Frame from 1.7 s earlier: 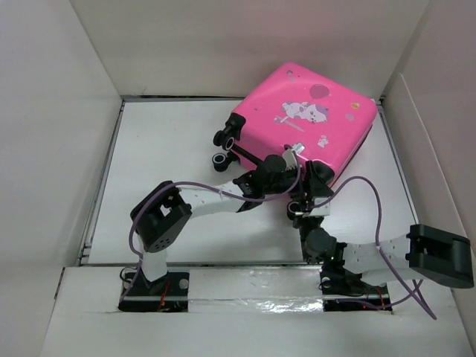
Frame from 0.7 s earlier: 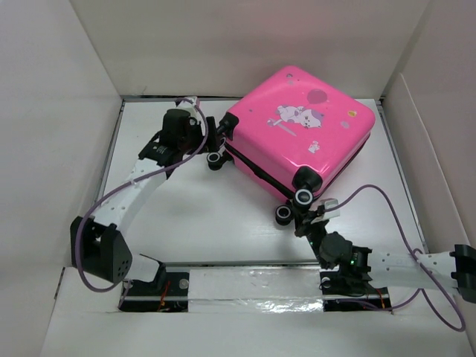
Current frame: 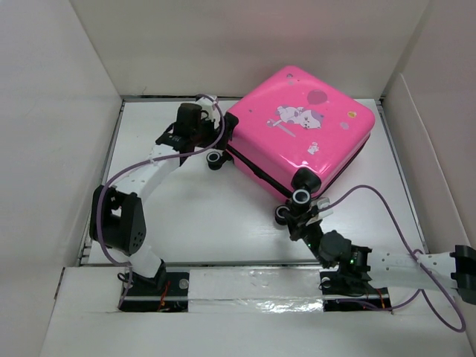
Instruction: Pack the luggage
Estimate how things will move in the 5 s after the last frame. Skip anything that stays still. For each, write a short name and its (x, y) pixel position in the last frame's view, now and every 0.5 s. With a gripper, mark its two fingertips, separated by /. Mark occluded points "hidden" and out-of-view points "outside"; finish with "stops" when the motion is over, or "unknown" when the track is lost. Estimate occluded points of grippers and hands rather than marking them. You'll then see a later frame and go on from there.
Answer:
pink suitcase: (298, 133) (300, 131) (299, 135) (290, 146) (274, 148) (260, 141) (253, 139) (252, 139) (252, 139) (249, 139) (247, 138)
robot's left gripper: (204, 136)/(228, 141) (217, 134)/(230, 137) (226, 150)/(239, 150) (226, 179)/(238, 178) (219, 190)/(229, 190) (224, 192)/(235, 190) (222, 193)/(232, 190) (220, 192)/(229, 189) stops
robot's right gripper: (284, 210)/(284, 210) (283, 208)/(283, 208) (292, 190)/(314, 183) (346, 157)/(374, 163) (319, 139)/(340, 137) (279, 113)/(299, 106) (292, 187)/(292, 187) (304, 192)/(316, 192) (304, 185)/(314, 184) (301, 180)/(306, 179) (305, 176)/(306, 176)

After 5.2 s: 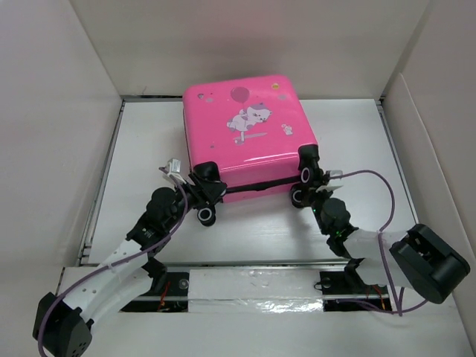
robot's left gripper: (217, 188)/(226, 185) (226, 186)/(234, 183) (231, 186)/(238, 181) (226, 180)/(231, 174) (219, 187)/(225, 182) (220, 189)/(228, 184) (216, 188)/(225, 182) (218, 189)/(227, 183) (218, 189)/(227, 183) (215, 186)/(225, 180) (214, 186)/(224, 181)
robot's right gripper: (299, 181)/(299, 181) (238, 202)/(238, 202) (208, 209)/(208, 209) (183, 207)/(183, 207) (220, 244)/(234, 231) (207, 201)/(230, 185) (203, 196)/(226, 179) (207, 208)/(229, 192) (204, 194)/(226, 178) (194, 195)/(212, 180) (194, 195)/(211, 180)

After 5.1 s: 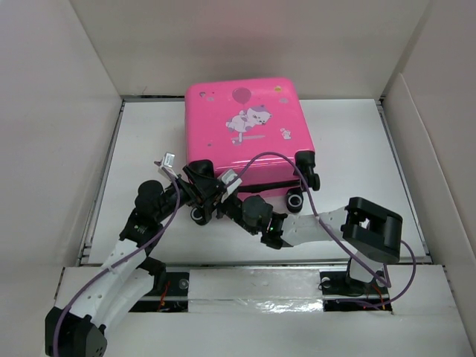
pink suitcase: (248, 140) (251, 133) (254, 126) stops
robot's left gripper: (213, 187)/(224, 182) (208, 179)/(223, 175) (210, 176)/(223, 172) (215, 173)/(226, 169) (219, 168)/(223, 167) (213, 182)/(214, 182) (227, 189)/(232, 189) (218, 177)/(229, 175) (220, 173)/(228, 172) (223, 172)/(228, 171) (218, 175)/(222, 174)
robot's right gripper: (194, 196)/(211, 180) (229, 174)/(229, 174) (237, 165)/(240, 163) (231, 172)/(239, 167) (236, 169)/(238, 168) (236, 168)/(238, 167) (235, 169)/(237, 168) (234, 169)/(236, 168) (235, 169)/(237, 168) (236, 169)/(238, 168) (242, 174)/(244, 173)

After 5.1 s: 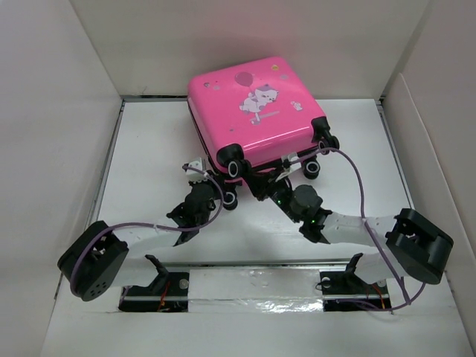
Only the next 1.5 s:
pink suitcase: (255, 123) (253, 129) (247, 133) (239, 146)
robot's left gripper: (217, 175)/(220, 174) (180, 156)/(182, 154) (167, 144)/(184, 132) (159, 150)/(183, 143)
robot's right gripper: (243, 174)/(244, 173) (250, 183)/(252, 182) (219, 192)/(221, 191) (190, 218)/(212, 197)

